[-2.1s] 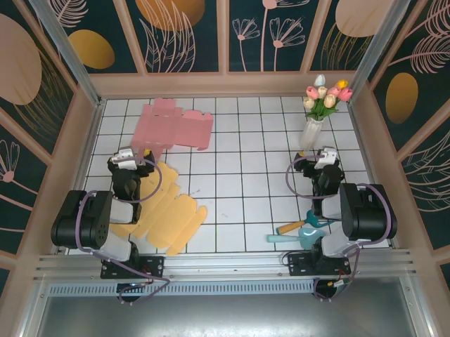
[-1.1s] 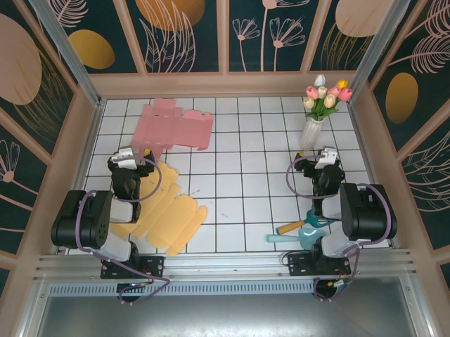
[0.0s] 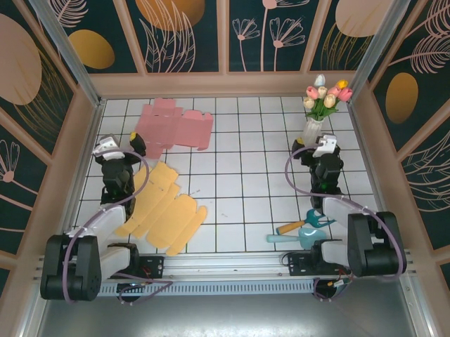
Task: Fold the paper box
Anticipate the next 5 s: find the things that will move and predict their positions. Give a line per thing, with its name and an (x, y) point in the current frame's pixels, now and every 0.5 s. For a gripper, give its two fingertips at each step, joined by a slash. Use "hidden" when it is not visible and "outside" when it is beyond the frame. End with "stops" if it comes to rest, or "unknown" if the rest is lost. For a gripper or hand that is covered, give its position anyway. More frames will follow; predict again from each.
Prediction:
pink paper box blank: (171, 129) (171, 129) (171, 129) (171, 129) (170, 128) (170, 127) (178, 126) (199, 126) (220, 125) (224, 135) (232, 139)
robot's left gripper: (107, 143)/(132, 134) (131, 126)/(149, 112) (166, 139)/(178, 122) (182, 147)/(187, 133) (181, 146)/(185, 136) (181, 147)/(185, 137) (181, 139)/(181, 139) (190, 131)/(191, 131) (208, 150)/(209, 150) (206, 161)/(206, 161) (209, 161)/(209, 162)
robot's right gripper: (301, 139)/(326, 142) (275, 115)/(298, 117) (239, 122)/(261, 118) (241, 124)/(263, 120) (241, 126)/(263, 122) (241, 126)/(263, 122) (241, 128)/(263, 124) (247, 117)/(272, 113) (255, 109)/(280, 97) (251, 123)/(261, 102) (253, 118)/(259, 96)

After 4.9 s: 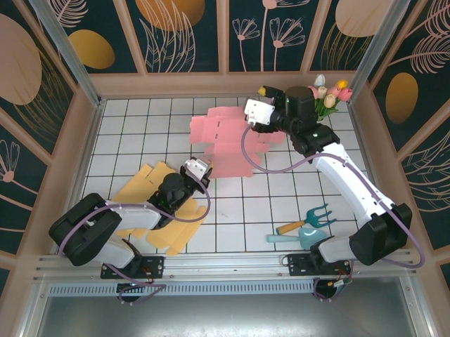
pink paper box blank: (233, 139) (229, 138) (229, 143) (230, 145) (232, 139) (234, 146) (239, 176) (242, 178) (248, 188) (248, 184) (247, 181)
robot's left gripper: (210, 162)/(211, 162) (206, 160)/(207, 160) (205, 159)/(206, 159) (206, 160)/(207, 160) (204, 157)/(208, 160) (164, 147)/(174, 147) (152, 148)/(161, 145) (194, 150)/(200, 149) (210, 146)/(213, 146) (223, 150)/(224, 150) (234, 150)/(235, 149)
robot's right gripper: (252, 116)/(259, 93) (257, 119)/(260, 105) (253, 122)/(254, 113) (255, 121)/(256, 116) (261, 119)/(261, 118) (274, 132)/(274, 131) (268, 156)/(268, 156) (258, 146)/(258, 145) (263, 158)/(263, 158) (264, 155)/(264, 154) (263, 152)/(263, 152)

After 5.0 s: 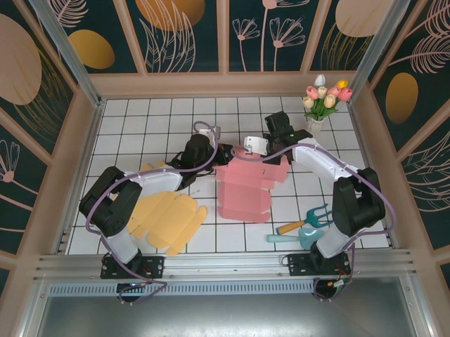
pink paper box blank: (247, 181) (248, 180) (246, 167) (247, 166) (248, 168) stops
robot's left gripper: (234, 150)/(235, 149) (220, 154)/(224, 154) (214, 162)/(219, 162) (225, 160)/(229, 160) (217, 161)/(221, 161) (182, 164)/(187, 164) (171, 161)/(178, 160) (178, 164)/(185, 164) (191, 159)/(197, 159) (204, 163)/(211, 165) (212, 167)/(219, 170)
robot's right gripper: (263, 152)/(263, 152) (262, 153)/(262, 152) (265, 142)/(265, 141) (266, 141)/(266, 140) (267, 147)/(267, 146) (260, 145)/(260, 145) (258, 141)/(258, 140) (258, 148)/(258, 147) stops

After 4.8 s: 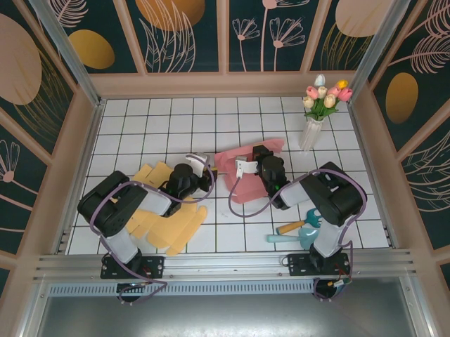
robot's left gripper: (210, 166)/(216, 169) (213, 166)/(219, 170) (218, 166)/(224, 169) (217, 168)/(222, 170) (199, 171)/(205, 174) (199, 161)/(207, 163) (211, 165)/(219, 169) (217, 167)/(224, 171) (220, 166)/(227, 169) (229, 166)/(235, 169) (223, 162)/(232, 165)

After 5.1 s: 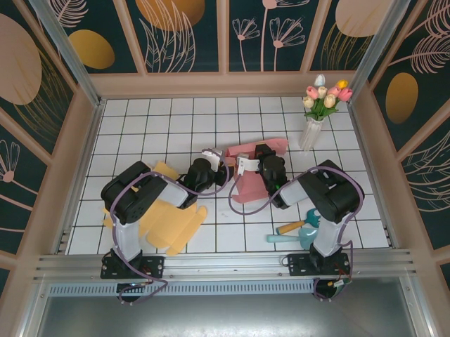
pink paper box blank: (255, 168) (254, 168) (252, 169) (252, 169) (252, 170) (252, 170) (251, 171) (249, 173) (248, 176) stops
robot's left gripper: (222, 162)/(232, 165) (217, 162)/(227, 165) (216, 161)/(226, 164) (221, 161)/(230, 164) (222, 160)/(231, 163) (222, 160)/(232, 164) (220, 160)/(230, 163) (221, 164)/(231, 167) (216, 167)/(228, 172) (199, 171)/(211, 176) (184, 167)/(197, 170)
robot's right gripper: (258, 145)/(258, 144) (257, 145)/(257, 145) (256, 146)/(256, 145) (255, 146)/(255, 146) (254, 147)/(254, 147) (254, 147)/(254, 146) (250, 145)/(251, 145) (250, 147)/(251, 147) (248, 149)/(248, 149) stops

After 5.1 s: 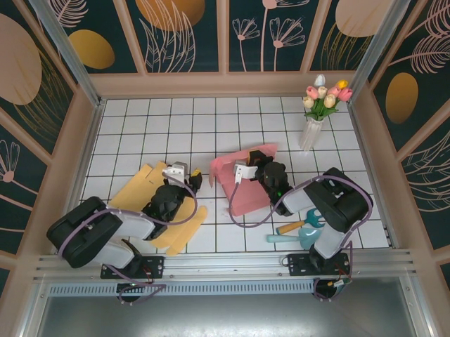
robot's left gripper: (185, 166)/(198, 169) (202, 169)/(212, 174) (211, 173)/(219, 177) (209, 173)/(217, 178) (213, 174)/(221, 180) (216, 176)/(224, 182) (220, 177)/(228, 183) (217, 171)/(226, 176) (215, 170)/(225, 174) (220, 167)/(230, 170) (221, 164)/(228, 166)

